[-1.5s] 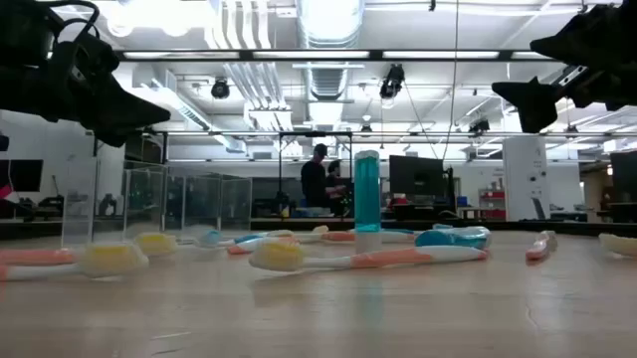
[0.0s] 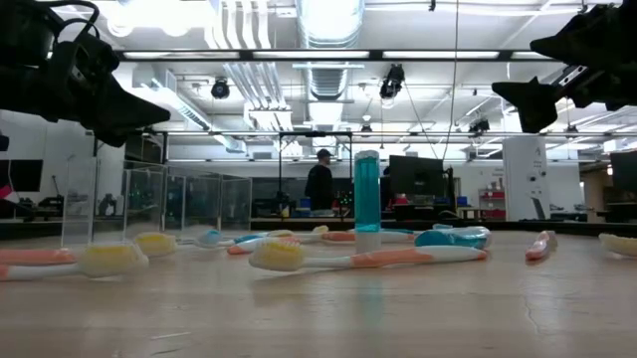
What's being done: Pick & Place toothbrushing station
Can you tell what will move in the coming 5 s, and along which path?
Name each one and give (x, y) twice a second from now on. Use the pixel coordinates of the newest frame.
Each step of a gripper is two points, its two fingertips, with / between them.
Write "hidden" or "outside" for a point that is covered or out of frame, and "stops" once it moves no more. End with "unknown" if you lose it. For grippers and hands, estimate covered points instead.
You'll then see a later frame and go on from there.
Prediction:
robot's right gripper: (528, 49)/(492, 89) (528, 49)/(492, 89) (528, 49)/(492, 89) (531, 19)/(492, 63) (527, 26)/(489, 67) (508, 58)/(477, 98) (466, 37)/(453, 85) (409, 51)/(410, 99) (378, 57)/(388, 106) (381, 54)/(405, 107) (397, 68)/(429, 118)

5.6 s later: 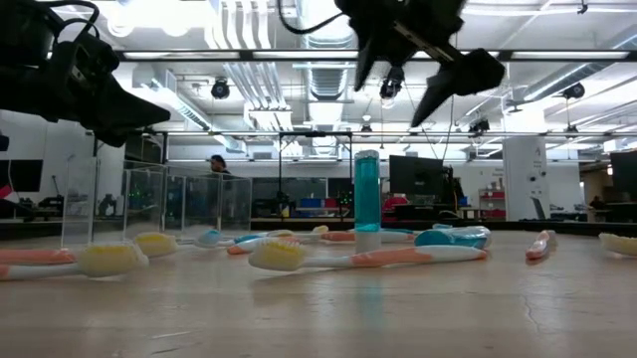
blue mouthwash bottle with white cap: (367, 201) (367, 201) (367, 201) (367, 201) (367, 201) (368, 201) (372, 201) (370, 201) (349, 154) (331, 66) (315, 14)
robot's right gripper: (357, 89)/(411, 123) (334, 112)/(396, 137) (339, 149)/(404, 166) (342, 168)/(400, 181) (346, 174)/(395, 185) (354, 176)/(387, 184) (367, 180)/(382, 183) (365, 180)/(379, 183) (347, 138)/(360, 143) (334, 40)/(343, 47) outside

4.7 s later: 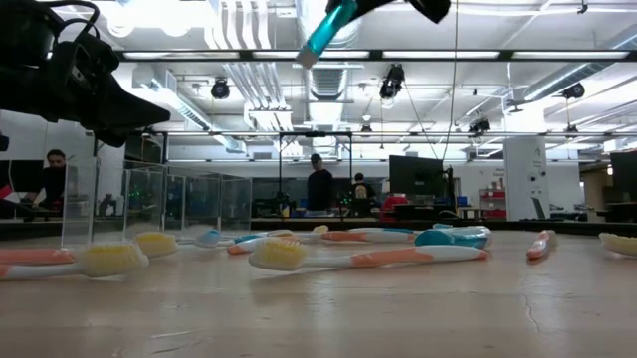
blue mouthwash bottle with white cap: (327, 30) (307, 3) hidden hidden (372, 19) (371, 18) (371, 20) (371, 32) (371, 44) stops
robot's left gripper: (165, 128)/(165, 127) (165, 128)/(165, 127) (165, 128)/(165, 127) (165, 128)/(165, 127) (165, 128)/(165, 127) (165, 128)/(165, 127) (165, 128)/(165, 127) (166, 128)/(166, 127) (169, 123)/(168, 120) (175, 105)/(174, 88) (180, 19)/outside
robot's right gripper: (331, 10)/(340, 18) outside outside outside (386, 14)/(386, 25) (385, 8)/(385, 19) (384, 9)/(384, 20) (384, 15)/(384, 26) (384, 33)/(384, 44) stops

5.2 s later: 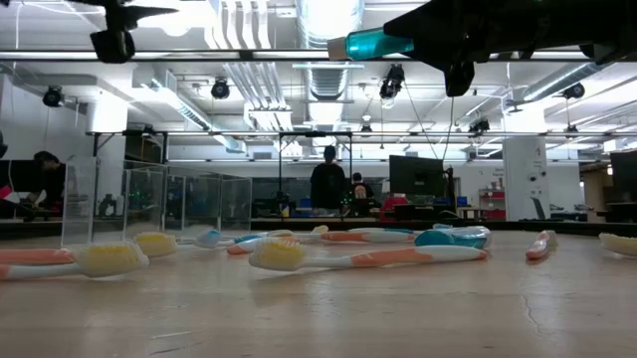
blue mouthwash bottle with white cap: (371, 44) (371, 44) (369, 31) (364, 18) (362, 17) (362, 20) stops
robot's left gripper: (191, 26)/(193, 2) (235, 40)/(243, 16) (267, 45)/(271, 19) (268, 65)/(270, 41) (305, 52)/(306, 28) (327, 44)/(328, 20) (326, 39)/(328, 14) (326, 39)/(328, 13) (326, 39)/(328, 13) stops
robot's right gripper: (384, 33)/(384, 43) (384, 32)/(384, 43) (381, 19)/(382, 30) (377, 7)/(378, 18) (375, 6)/(376, 17) (375, 9)/(376, 20) stops

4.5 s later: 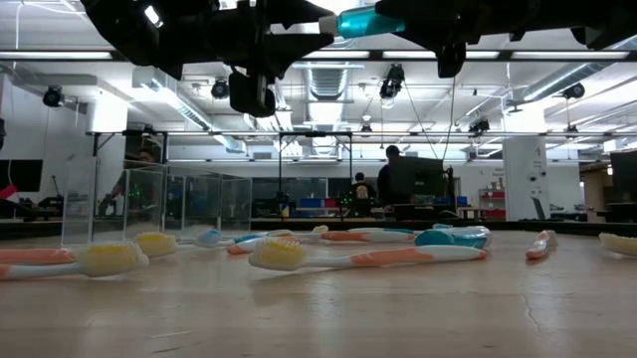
blue mouthwash bottle with white cap: (362, 23) (362, 24) (362, 26) (362, 27) (361, 37) (316, 48) (241, 69) (193, 86) (174, 101) (180, 122) (181, 135)
robot's left gripper: (327, 37)/(328, 17) (327, 36)/(328, 18) (326, 40)/(327, 22) (326, 41)/(327, 23) (325, 50)/(326, 32) (283, 61)/(287, 45) (205, 65)/(214, 53) (175, 65)/(186, 57) (165, 76)/(176, 70) (172, 98)/(183, 95) (174, 111)/(183, 109)
robot's right gripper: (375, 13)/(376, 24) (375, 14)/(376, 25) (375, 7)/(376, 30) outside/(374, 26) outside/(372, 16) outside/(373, 16) outside/(373, 17) outside/(373, 23) (371, 2)/(373, 31) (371, 3)/(373, 32) (371, 8)/(374, 37)

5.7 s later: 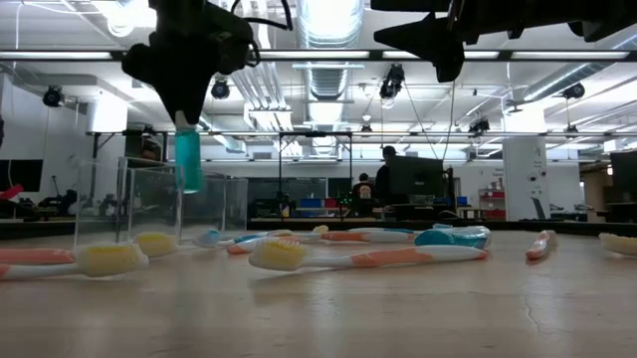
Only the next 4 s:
blue mouthwash bottle with white cap: (186, 153) (177, 184) (177, 197) (181, 199) stops
robot's left gripper: (179, 127)/(189, 124) (164, 161)/(175, 160) (174, 164)/(185, 162) (171, 167)/(182, 165) (169, 167)/(185, 162) (166, 159)/(185, 151) (199, 131)/(217, 119) (276, 60)/(288, 46) outside
robot's right gripper: (371, 8)/(374, 37) (371, 8)/(374, 37) (372, 14)/(374, 42) (372, 14)/(374, 42) (372, 18)/(375, 45) (372, 21)/(375, 47) (372, 21)/(374, 48) (372, 21)/(375, 48) (377, 45)/(382, 76)

